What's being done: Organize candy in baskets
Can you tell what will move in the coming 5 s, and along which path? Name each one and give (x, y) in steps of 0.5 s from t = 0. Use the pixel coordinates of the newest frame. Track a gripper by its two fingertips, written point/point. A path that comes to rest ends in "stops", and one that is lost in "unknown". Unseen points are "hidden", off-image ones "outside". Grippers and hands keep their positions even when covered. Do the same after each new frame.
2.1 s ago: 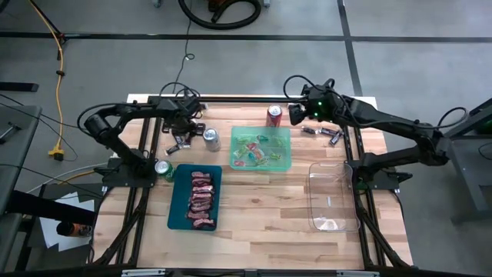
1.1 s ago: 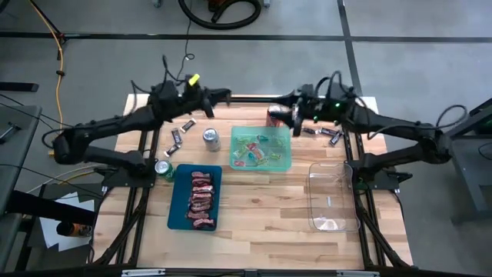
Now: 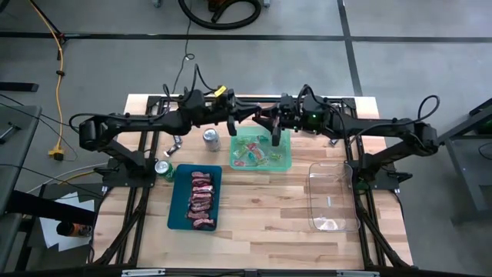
dark wrapped mini candy bar: (258, 112) (269, 113) (306, 131) hidden hidden hidden hidden (325, 188) stops
robot's left gripper: (259, 107)/(259, 107) (253, 106)/(255, 110) (226, 109)/(229, 114) (224, 108)/(227, 113) (224, 107)/(226, 112) (224, 107)/(226, 112) (216, 102)/(219, 105) (211, 95)/(214, 98) stops
robot's right gripper: (253, 118)/(255, 113) (269, 113)/(270, 111) (316, 165)/(317, 163) (330, 180)/(331, 178) (327, 185)/(327, 182) (324, 189)/(325, 181) (319, 192)/(321, 179) (301, 128)/(311, 120) (298, 134)/(305, 126) (308, 139)/(315, 131) (305, 135)/(312, 128)

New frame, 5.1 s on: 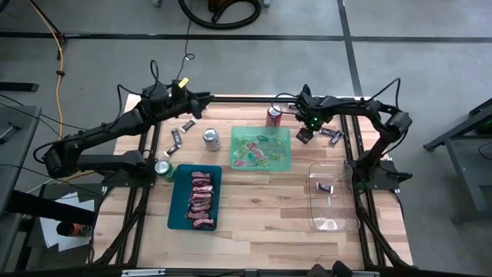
dark wrapped mini candy bar: hidden (284, 122) (274, 126) (277, 137) hidden hidden hidden hidden hidden hidden (331, 180)
robot's left gripper: (210, 94)/(213, 96) (213, 89)/(215, 91) (251, 119)/(252, 127) (256, 122)/(258, 132) (226, 96)/(230, 103) (225, 97)/(229, 103) (224, 96)/(229, 103) (224, 96)/(229, 103) (224, 96)/(229, 103) (213, 91)/(218, 98) (195, 102)/(200, 105)
robot's right gripper: (306, 136)/(312, 129) (301, 126)/(301, 126) (273, 129)/(273, 128) (271, 133)/(271, 133) (324, 188)/(324, 188) (335, 202)/(335, 202) (329, 193)/(329, 193) (327, 196)/(327, 196) (334, 187)/(335, 185) (329, 197)/(335, 186) (294, 136)/(305, 131)

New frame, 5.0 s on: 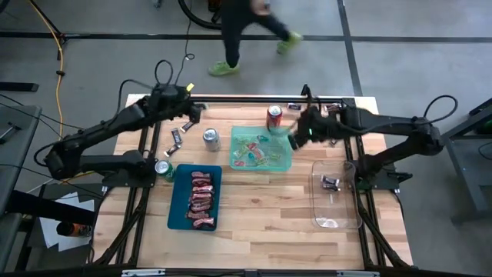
dark wrapped mini candy bar: (188, 125) (188, 125) (188, 126) (200, 111) (223, 107) (243, 118) (248, 118) (259, 109) (297, 150) hidden hidden
robot's left gripper: (195, 102)/(200, 105) (182, 118)/(188, 121) (188, 122)/(194, 124) (195, 111)/(195, 111) (220, 94)/(220, 94) (243, 113)/(243, 113) (246, 113)/(246, 113) (243, 108)/(243, 110) (224, 98)/(226, 104) stops
robot's right gripper: (294, 136)/(305, 131) (289, 118)/(298, 113) (288, 122)/(297, 116) (286, 125)/(295, 119) (249, 123)/(253, 114) (243, 132)/(244, 121) (244, 133)/(244, 124) (253, 118)/(253, 118) (303, 154)/(303, 154) (334, 201)/(334, 201) (334, 200)/(334, 200)

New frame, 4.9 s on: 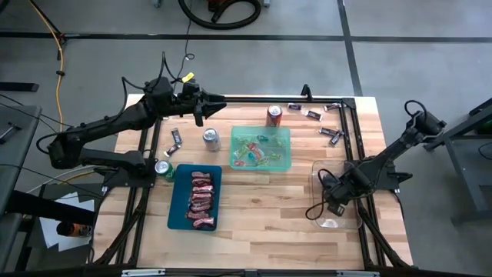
dark wrapped mini candy bar: (335, 138) (335, 138) (335, 138) (335, 138) hidden (335, 138) (335, 138) hidden hidden (316, 167) hidden
robot's left gripper: (225, 98)/(226, 104) (224, 100)/(226, 106) (224, 101)/(226, 107) (224, 100)/(225, 106) (223, 99)/(225, 104) (223, 99)/(225, 105) (223, 98)/(225, 104) (218, 92)/(220, 99) (215, 89)/(217, 94) stops
robot's right gripper: (339, 200)/(339, 200) (336, 197)/(336, 197) (335, 199)/(337, 193) (325, 200)/(327, 189) (312, 133)/(322, 130) (328, 137)/(339, 139) (331, 141)/(341, 144) (333, 137)/(334, 137) (305, 125)/(306, 125) (324, 174)/(324, 174) (342, 213)/(342, 213)

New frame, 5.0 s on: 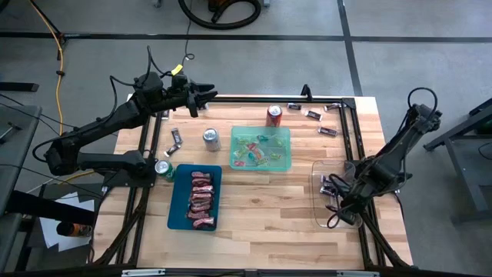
dark wrapped mini candy bar: (331, 186) (331, 186) hidden (328, 173) (328, 173) (328, 173) hidden (328, 173) stops
dark wrapped mini candy bar: (331, 180) (331, 180) hidden (328, 167) (328, 167) (328, 167) hidden (328, 167) stops
dark wrapped mini candy bar: (329, 192) (329, 192) hidden hidden hidden hidden hidden (327, 180) stops
dark wrapped mini candy bar: (177, 137) (177, 137) (177, 137) (177, 137) (177, 137) (177, 137) (177, 137) (177, 137) (177, 137) (179, 134) (190, 116)
clear plastic container: (336, 194) (336, 194) (336, 192) (335, 181) stops
robot's left gripper: (214, 87)/(217, 92) (214, 87)/(217, 92) (214, 88)/(217, 93) (214, 89)/(217, 94) (214, 89)/(217, 94) (214, 89)/(217, 94) (214, 90)/(216, 95) (198, 100)/(204, 105) (169, 126)/(177, 124) (170, 133)/(178, 130) (172, 137)/(176, 136)
robot's right gripper: (342, 213)/(342, 213) (337, 205)/(337, 205) (338, 200)/(338, 200) (337, 188)/(337, 188) (335, 188)/(335, 188) (334, 191)/(337, 184) (316, 175)/(322, 168) (282, 121)/(289, 117) (275, 125)/(282, 121) (280, 130)/(285, 125) (281, 130)/(286, 124)

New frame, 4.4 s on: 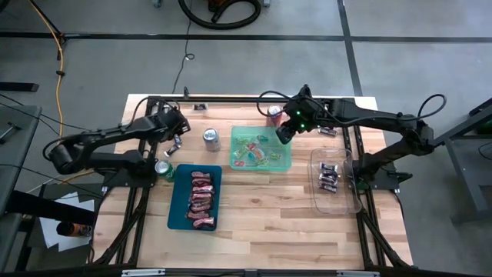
dark wrapped mini candy bar: (177, 137) (188, 120) (199, 103) (210, 85) (227, 91) (243, 97) (252, 95) (289, 122) hidden hidden hidden
robot's left gripper: (170, 134)/(178, 130) (170, 137)/(177, 135) (184, 120)/(184, 120) (211, 79)/(211, 79) (247, 94)/(247, 94) (249, 94)/(249, 94) (247, 90)/(249, 94) (214, 83)/(220, 91) (216, 94)/(223, 101) stops
robot's right gripper: (279, 129)/(285, 125) (280, 131)/(286, 125) (280, 129)/(285, 123) (254, 124)/(256, 117) (243, 115)/(247, 107) (243, 108)/(247, 101) (246, 104)/(246, 103) (289, 125)/(289, 125) (336, 178)/(336, 178) (336, 198)/(336, 198) (337, 198)/(337, 198)

